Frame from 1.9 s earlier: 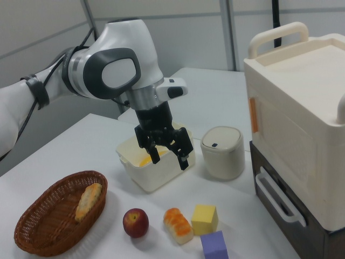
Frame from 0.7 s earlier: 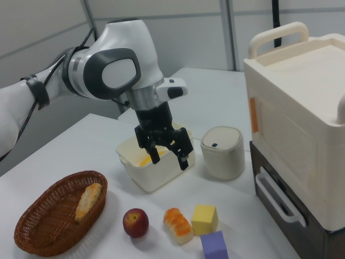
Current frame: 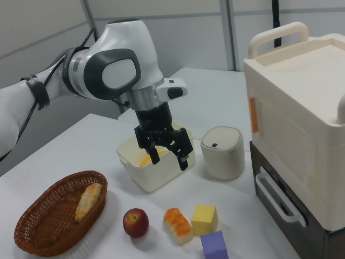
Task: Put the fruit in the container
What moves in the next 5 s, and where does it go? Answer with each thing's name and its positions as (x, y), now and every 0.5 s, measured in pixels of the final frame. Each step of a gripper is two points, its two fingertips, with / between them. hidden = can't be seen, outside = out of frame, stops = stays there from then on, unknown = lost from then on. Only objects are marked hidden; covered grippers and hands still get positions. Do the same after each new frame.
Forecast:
gripper: (184, 169)/(159, 163) (184, 169)/(159, 163) (185, 169)/(159, 164) (185, 169)/(159, 164) (185, 169)/(159, 164) (185, 169)/(159, 164) (179, 168)/(153, 164) stops

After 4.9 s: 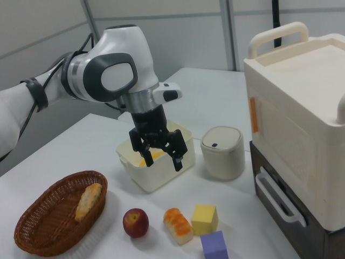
red apple: (136, 223) (136, 223) (136, 223) (136, 223) (136, 223) (136, 223) (136, 222) (135, 222) (137, 206) (140, 167) (142, 142)
gripper: (179, 170)/(153, 166) (179, 170)/(153, 166) (179, 170)/(153, 166) (178, 169)/(152, 166) (165, 180)/(138, 177) (145, 206)/(118, 203) (145, 219)/(118, 217) (145, 225)/(119, 223) (147, 219)/(126, 217) (148, 174)/(129, 171) (150, 142)/(133, 135)

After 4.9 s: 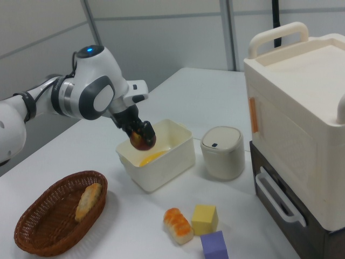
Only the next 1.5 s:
red apple: (142, 138) (141, 153) (140, 168) (141, 168)
gripper: (150, 144)/(134, 137) (151, 145)/(132, 136) (150, 159)/(130, 154) (171, 164)/(149, 158)

